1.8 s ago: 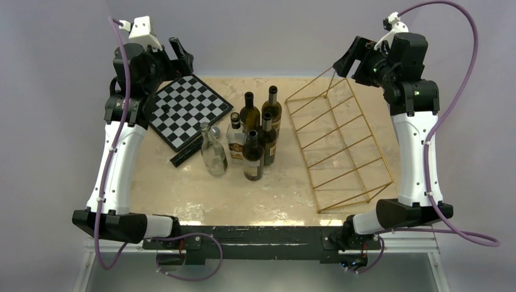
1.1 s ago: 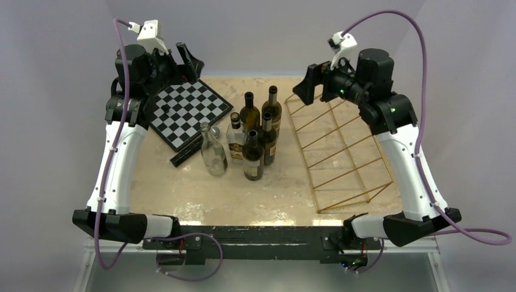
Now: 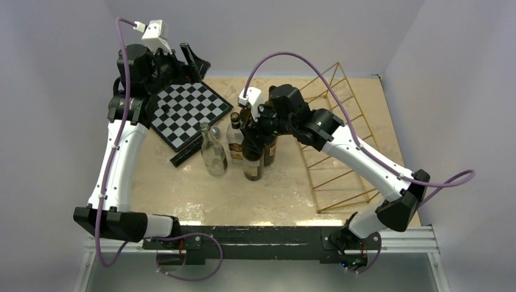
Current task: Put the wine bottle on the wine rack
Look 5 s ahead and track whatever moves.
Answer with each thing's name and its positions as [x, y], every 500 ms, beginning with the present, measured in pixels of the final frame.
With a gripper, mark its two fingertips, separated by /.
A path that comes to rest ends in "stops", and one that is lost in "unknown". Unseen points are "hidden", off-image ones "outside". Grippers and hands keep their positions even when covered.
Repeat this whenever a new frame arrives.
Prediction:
green wine bottle with cream label: [253, 157] [253, 157] [256, 160] [259, 163] [276, 150] [295, 128] [298, 108] [300, 88] [298, 84] [301, 88] [304, 88]
robot's right gripper: [243, 144]/[251, 128] [247, 148]/[254, 136] [245, 145]/[254, 133] [247, 143]/[251, 137] [266, 144]/[270, 136] [298, 105]/[305, 99] [306, 71]/[314, 69] [306, 63]/[313, 63] [306, 60]/[313, 61] [310, 66]/[316, 67] [311, 64]/[320, 66]

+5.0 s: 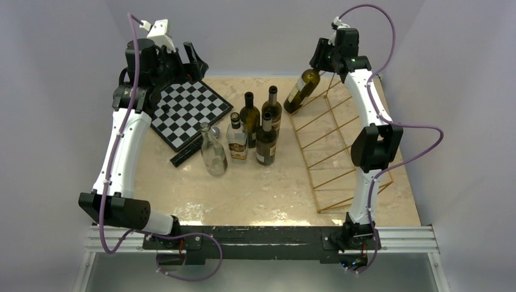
green wine bottle with cream label: [304, 88] [307, 89] [311, 89] stops
dark wine bottle with silver neck: [266, 142] [266, 142] [266, 142] [266, 142] [266, 142] [266, 142] [266, 142] [266, 142] [266, 142] [267, 143] [279, 135]
robot's left gripper: [182, 67]/[206, 65] [182, 67]/[206, 65] [182, 65]/[206, 64] [181, 66]/[206, 64] [180, 67]/[205, 65] [183, 70]/[207, 68] [188, 73]/[211, 71] stops
robot's right gripper: [311, 63]/[321, 65] [312, 61]/[329, 66] [322, 64]/[340, 70] [330, 56]/[351, 62] [328, 56]/[349, 61] [286, 83]/[306, 74] [260, 118]/[275, 103] [259, 124]/[271, 113] [259, 123]/[267, 117] [261, 123]/[266, 118] [277, 113]/[283, 108]

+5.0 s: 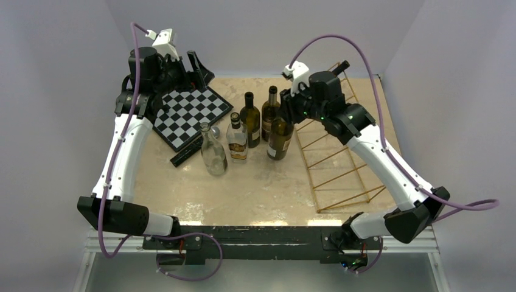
dark wine bottle with silver neck: [281, 135] [299, 119] [305, 101] [307, 101] [308, 103] [310, 104] [313, 105] [315, 107] stops
robot's right gripper: [279, 111]/[285, 107] [302, 92]/[310, 90] [314, 74]/[321, 74] [317, 74]/[324, 75] [319, 76]/[325, 77] [322, 76]/[328, 78] [328, 79]/[334, 82] [335, 85]/[341, 91] [319, 97]/[333, 110] [331, 86]/[346, 98] [297, 83]/[315, 80]

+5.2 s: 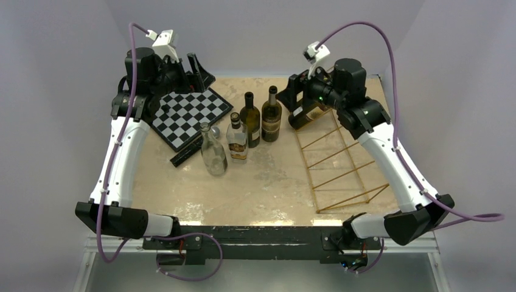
clear square bottle with gold label: [237, 140] [237, 140] [237, 140] [237, 140] [241, 148] [268, 146] [295, 135] [309, 126] [310, 121] stops
robot's left gripper: [192, 78]/[213, 78] [192, 80]/[213, 80] [190, 86]/[212, 85] [187, 93]/[210, 92] stops
robot's right gripper: [276, 96]/[293, 84] [245, 121]/[257, 104] [230, 130]/[242, 113] [230, 126]/[235, 120] [235, 133]/[240, 128] [261, 124]/[267, 119] [302, 109]/[310, 107] [321, 102]/[328, 104] [319, 99]/[326, 101] [324, 94]/[331, 96] [325, 98]/[332, 101]

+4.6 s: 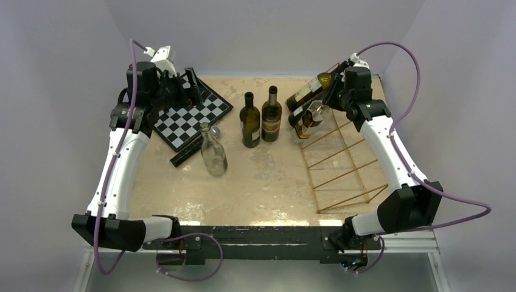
clear square bottle with gold label: [312, 119] [313, 119] [315, 120] [319, 124] [322, 126] stops
robot's left gripper: [187, 95]/[209, 92] [187, 95]/[209, 92] [187, 96]/[210, 93] [188, 97]/[210, 94] [188, 97]/[211, 94] [189, 95]/[211, 92] [180, 98]/[204, 96] [174, 103]/[199, 101] [164, 132]/[189, 136] [169, 139]/[194, 145] [158, 141]/[185, 148]
robot's right gripper: [325, 96]/[332, 99] [326, 98]/[333, 101] [329, 98]/[335, 101] [331, 104]/[340, 110] [330, 106]/[346, 118] [338, 100]/[357, 114] [304, 89]/[326, 90] [243, 128]/[259, 109] [214, 149]/[228, 130] [200, 150]/[214, 134] [200, 134]/[208, 127]

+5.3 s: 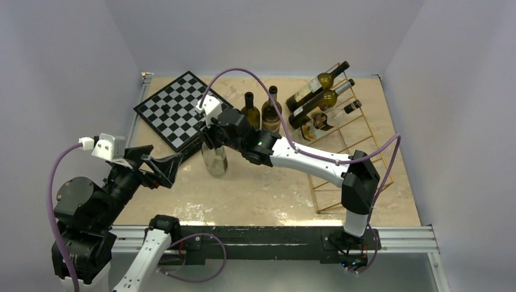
clear round glass bottle: [213, 152] [250, 155] [290, 150] [307, 151] [311, 144] [314, 142] [316, 140] [319, 142] [321, 143] [324, 145] [324, 146]
robot's left gripper: [153, 144]/[181, 152] [162, 147]/[188, 155] [168, 148]/[193, 154] [174, 137]/[197, 141] [175, 136]/[198, 140] [175, 138]/[198, 142] [177, 138]/[200, 141] stops
robot's right gripper: [200, 135]/[206, 129] [235, 137]/[243, 130] [295, 123]/[304, 121] [315, 120]/[324, 119] [320, 112]/[328, 113] [325, 111]/[333, 113] [330, 107]/[337, 110] [336, 112]/[343, 115] [343, 114]/[350, 118] [346, 116]/[352, 120] [345, 117]/[355, 124]

